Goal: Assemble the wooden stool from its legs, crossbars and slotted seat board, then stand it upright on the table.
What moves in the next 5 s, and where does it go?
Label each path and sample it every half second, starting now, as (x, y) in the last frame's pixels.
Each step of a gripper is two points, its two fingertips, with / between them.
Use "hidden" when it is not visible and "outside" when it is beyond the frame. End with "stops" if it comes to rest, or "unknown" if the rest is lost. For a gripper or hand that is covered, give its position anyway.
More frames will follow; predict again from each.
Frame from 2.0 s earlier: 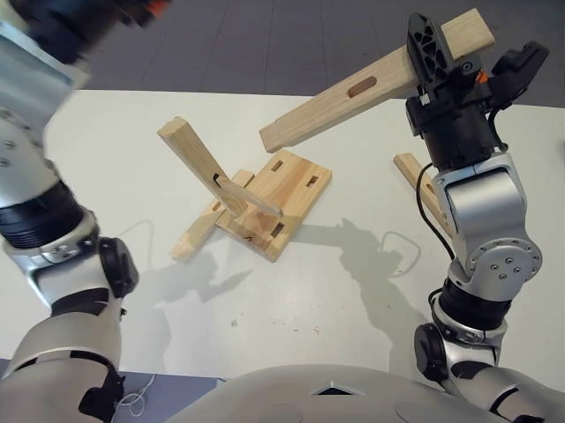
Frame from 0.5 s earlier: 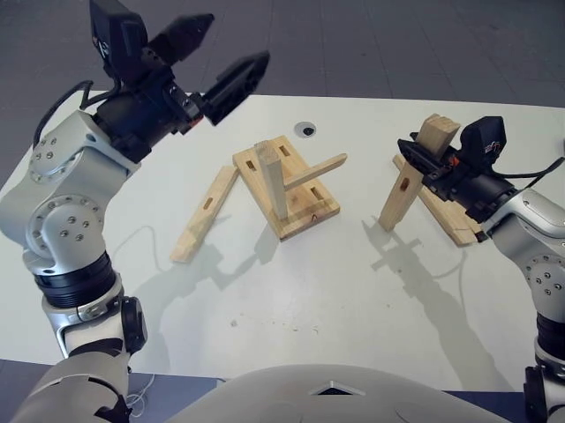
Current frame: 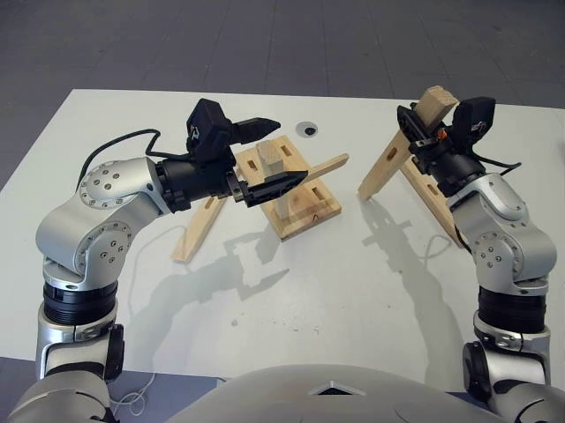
wooden stool leg: (405, 144) (383, 133) (358, 144) (355, 148) (358, 147) (362, 140) (363, 144) (364, 147) (360, 149) (354, 150) (351, 153)
left gripper: (281, 124)/(308, 173) (278, 138)/(293, 161) (280, 138)/(294, 162) (280, 140)/(296, 164) stops
right gripper: (398, 107)/(415, 103) (377, 98)/(394, 94) (348, 111)/(364, 107) (343, 118)/(358, 112) (343, 116)/(359, 110) (347, 106)/(363, 100) (352, 112)/(367, 107) (357, 119)/(371, 114) (351, 124)/(365, 119) (342, 128)/(357, 123) (340, 131)/(355, 125)

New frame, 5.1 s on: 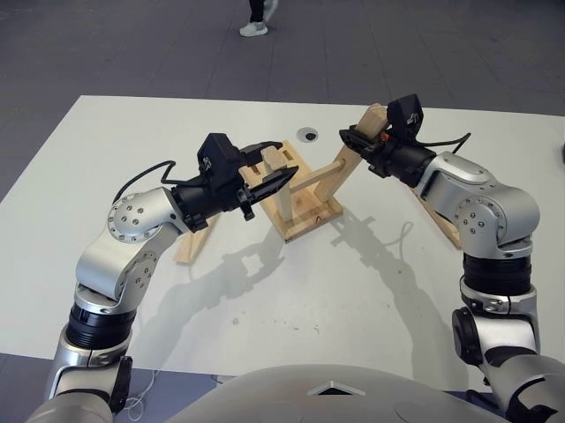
slotted wooden seat board: (290, 191) (288, 188) (282, 187) (278, 188) (278, 189) (277, 189) (278, 190) (278, 190) (280, 186) (282, 182) (283, 180)
wooden stool leg: (280, 182) (273, 179) (252, 177) (233, 175) (229, 174) (229, 174) (229, 176) (234, 177) (263, 174) (292, 172) (310, 170)
wooden crossbar with black tip: (315, 177) (311, 174) (296, 177) (282, 182) (278, 183) (278, 184) (278, 185) (281, 183) (299, 171) (317, 159) (328, 152)
wooden stool leg: (351, 153) (350, 151) (341, 157) (330, 168) (328, 172) (328, 173) (329, 174) (331, 170) (339, 151) (347, 133) (351, 122)
left gripper: (282, 145)/(298, 167) (265, 105)/(296, 131) (196, 88)/(245, 98) (136, 122)/(199, 117) (133, 153)/(199, 148) (146, 163)/(211, 161) (161, 117)/(226, 116) (185, 55)/(250, 56) (190, 76)/(249, 74) (196, 97)/(248, 92) (197, 113)/(245, 107)
right gripper: (340, 131)/(355, 125) (383, 80)/(412, 94) (367, 112)/(402, 115) (370, 146)/(420, 144) (367, 154)/(428, 151) (346, 150)/(406, 142) (326, 95)/(384, 93) (291, 68)/(345, 67) (328, 69)/(383, 65) (365, 70)/(422, 64) (364, 92)/(416, 78)

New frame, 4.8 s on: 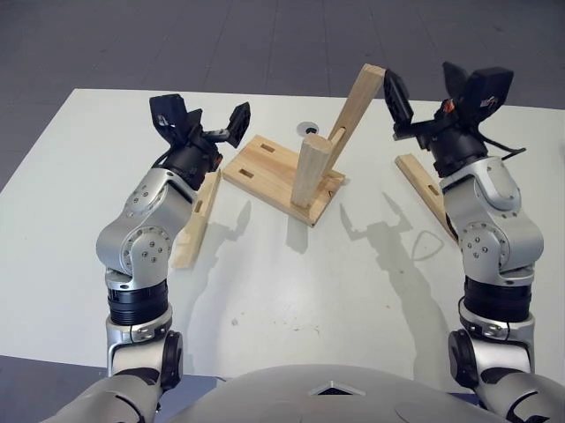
slotted wooden seat board: (283, 180) (283, 180) (282, 181) (273, 189) (280, 188) (297, 181) (306, 181) (323, 183) (325, 183) (324, 183) (315, 188)
wooden stool leg: (310, 170) (310, 170) (312, 172) (324, 181) (346, 167) (369, 138) (377, 127) (389, 107) (387, 104) (383, 102) (369, 105)
wooden crossbar with black tip: (328, 152) (328, 152) (328, 152) (327, 156) (333, 145) (343, 124) (346, 117) (350, 106) (347, 106) (344, 105) (329, 111)
wooden stool leg: (351, 122) (351, 122) (350, 122) (341, 123) (333, 112) (328, 94) (325, 92) (316, 90) (313, 92) (309, 92) (292, 98)
left gripper: (200, 109)/(247, 103) (193, 119)/(243, 114) (187, 127)/(240, 124) (189, 132)/(241, 129) (193, 139)/(244, 136) (189, 135)/(240, 132) (180, 122)/(231, 121) (197, 135)/(250, 142) (218, 158)/(270, 177) (233, 176)/(279, 201) (234, 188)/(276, 218)
right gripper: (387, 71)/(445, 63) (330, 124)/(371, 101) (290, 168)/(317, 135) (319, 177)/(337, 150) (354, 154)/(375, 123) (369, 94)/(411, 49) (377, 79)/(436, 44) (389, 128)/(445, 113) (364, 184)/(415, 170) (360, 200)/(413, 188) (349, 207)/(401, 193)

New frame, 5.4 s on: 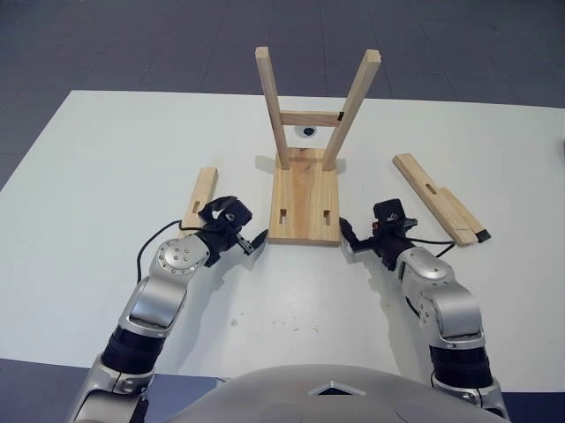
wooden stool leg: (434, 199) (434, 200) (433, 200) (430, 199) (426, 197) (424, 197) (424, 197) (426, 198) (431, 203) (423, 199) (421, 198)
wooden crossbar with black tip: (465, 214) (460, 215) (454, 215) (446, 215) (437, 216) (431, 216) (432, 216) (434, 217) (439, 220) stops
left gripper: (226, 198)/(267, 230) (195, 163)/(244, 179) (170, 135)/(226, 140) (175, 142)/(231, 147) (179, 148)/(236, 154) (183, 154)/(240, 161) (183, 159)/(240, 166) (184, 162)/(240, 169) (184, 164)/(240, 172) (185, 168)/(242, 176) (186, 169)/(242, 177)
right gripper: (340, 218)/(388, 202) (411, 214)/(463, 200) (464, 212)/(521, 200) (450, 213)/(509, 206) (436, 215)/(496, 211) (425, 214)/(487, 213) (428, 205)/(492, 201) (415, 214)/(478, 211) (409, 219)/(473, 219) (411, 222)/(476, 228) (431, 213)/(488, 230)

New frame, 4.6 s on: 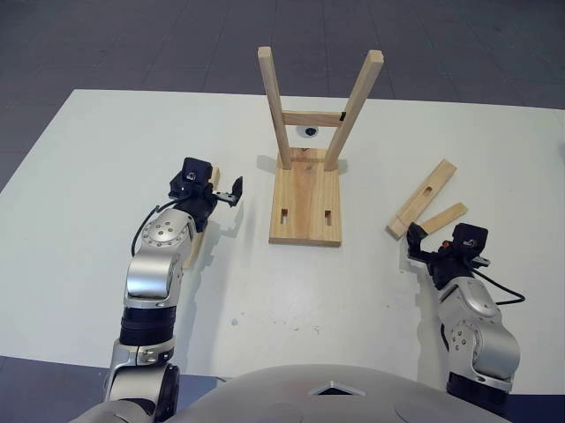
wooden crossbar with black tip: (441, 220) (440, 221) (435, 219) (430, 216) (437, 218) (432, 173) (417, 97) (340, 73) (316, 100) (312, 102) (263, 103)
left gripper: (185, 169)/(242, 176) (186, 169)/(242, 177) (188, 170)/(244, 178) (191, 170)/(246, 178) (189, 173)/(244, 181) (207, 143)/(256, 137) (239, 91)/(275, 63) (298, 67)/(330, 26) (314, 72)/(338, 45) (308, 69)/(317, 59) (251, 76)/(258, 67)
right gripper: (412, 223)/(477, 229) (436, 211)/(491, 230) (428, 208)/(482, 228) (419, 205)/(473, 226) (429, 214)/(455, 223) (424, 180)/(442, 180) (410, 117)/(433, 109) (338, 107)/(361, 89) (315, 130)/(336, 112) (316, 134)/(337, 116) (316, 144)/(344, 120)

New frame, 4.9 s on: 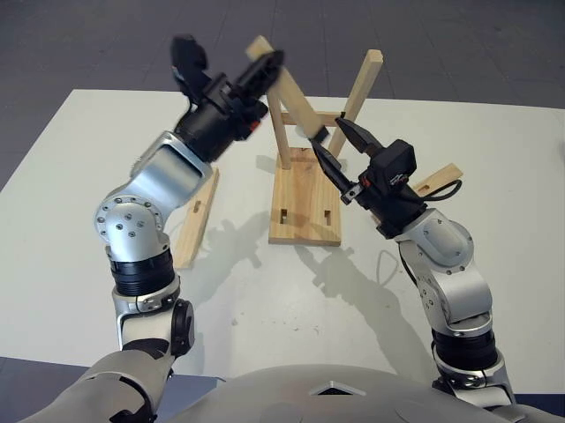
wooden crossbar with black tip: (288, 90) (164, 154) (166, 171) (172, 181) (176, 179) (177, 181) (177, 180) (178, 180) (179, 184) (180, 187) (183, 188)
left gripper: (276, 61)/(283, 52) (148, 135)/(154, 129) (152, 153)/(158, 147) (160, 163)/(165, 157) (165, 160)/(170, 154) (166, 163)/(171, 157) (167, 163)/(172, 157) (169, 163)/(174, 157) (170, 167)/(175, 161) (172, 171)/(177, 165) (176, 173)/(181, 167)
right gripper: (312, 141)/(335, 119) (332, 156)/(380, 125) (333, 157)/(387, 124) (334, 157)/(391, 123) (332, 158)/(389, 124) stops

